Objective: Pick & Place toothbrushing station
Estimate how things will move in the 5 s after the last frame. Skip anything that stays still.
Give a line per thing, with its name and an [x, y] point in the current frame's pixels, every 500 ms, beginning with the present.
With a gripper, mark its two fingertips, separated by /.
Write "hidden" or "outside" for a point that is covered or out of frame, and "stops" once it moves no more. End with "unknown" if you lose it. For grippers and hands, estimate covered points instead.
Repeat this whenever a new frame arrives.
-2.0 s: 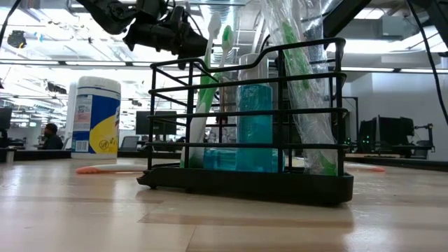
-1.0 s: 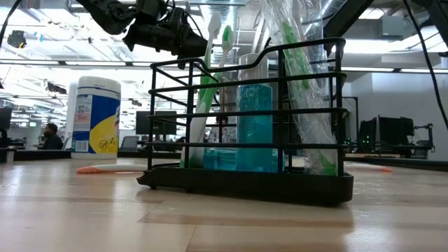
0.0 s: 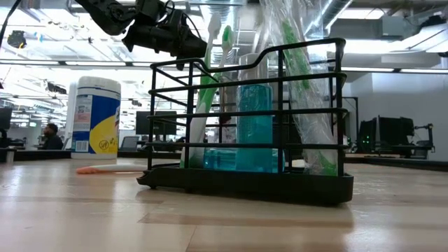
plastic-wrapped orange toothbrush: [298, 74] [310, 33] [329, 6] [316, 3] [306, 7] [302, 11] [305, 12] [312, 21] [312, 30] [308, 42] [316, 78]
robot's left gripper: [211, 53]/[212, 48] [212, 53]/[212, 47] [214, 51]/[215, 44] [215, 50]/[216, 44] [215, 49]/[215, 43] [216, 48]/[216, 41] [219, 44]/[219, 37] [219, 45]/[219, 37] [219, 45]/[219, 38] [222, 55]/[222, 48] [229, 51]/[228, 44]
robot's right gripper: [245, 14]/[245, 14] outside outside outside outside outside outside outside outside outside outside

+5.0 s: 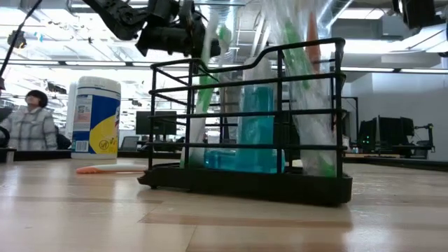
orange and white toothbrush: [130, 168] [130, 168] [130, 168] [130, 168] [130, 168] [130, 168] [130, 168] [132, 162] [155, 122] [211, 30] [200, 7]
robot's left gripper: [229, 51]/[228, 44] [214, 16]/[213, 8] [183, 63]/[183, 56] [165, 113]/[165, 107] [191, 136]/[195, 131] [205, 141]/[209, 136] [203, 166]/[206, 161] [214, 177]/[216, 173] [217, 165]/[217, 165] [243, 41]/[243, 41] outside

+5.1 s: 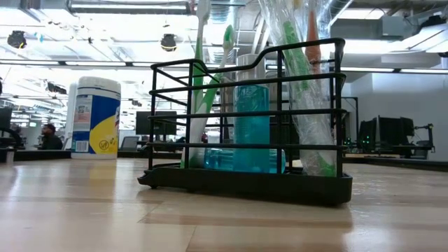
orange and white toothbrush: [194, 6] hidden hidden hidden [156, 8] [153, 2] [174, 8] [181, 32] [183, 69] [183, 82] [182, 82]

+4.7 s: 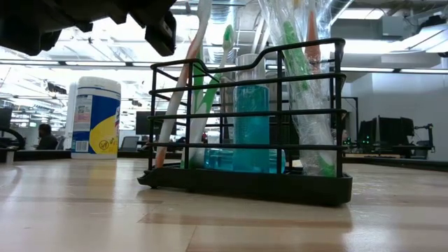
robot's left gripper: outside outside [209, 22]/[210, 5] [250, 76]/[256, 62] [253, 118]/[260, 106] [256, 149]/[262, 138] [243, 173]/[248, 164] [231, 184]/[235, 179] [232, 197]/[235, 192] [249, 171]/[249, 171] [266, 71]/[266, 71]

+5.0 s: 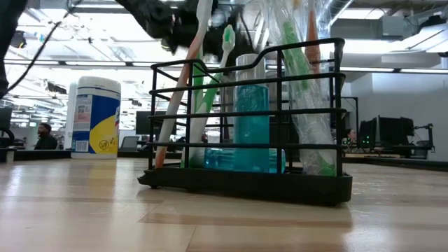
orange and white toothbrush: hidden hidden hidden hidden hidden hidden hidden hidden hidden [233, 3] [216, 3]
robot's left gripper: [266, 71]/[266, 71] outside outside outside outside outside outside outside outside outside outside

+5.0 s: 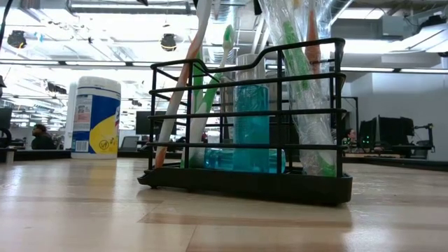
orange and white toothbrush: [216, 3] [215, 2] [214, 2] hidden hidden hidden hidden hidden [176, 8] [176, 35] [177, 62]

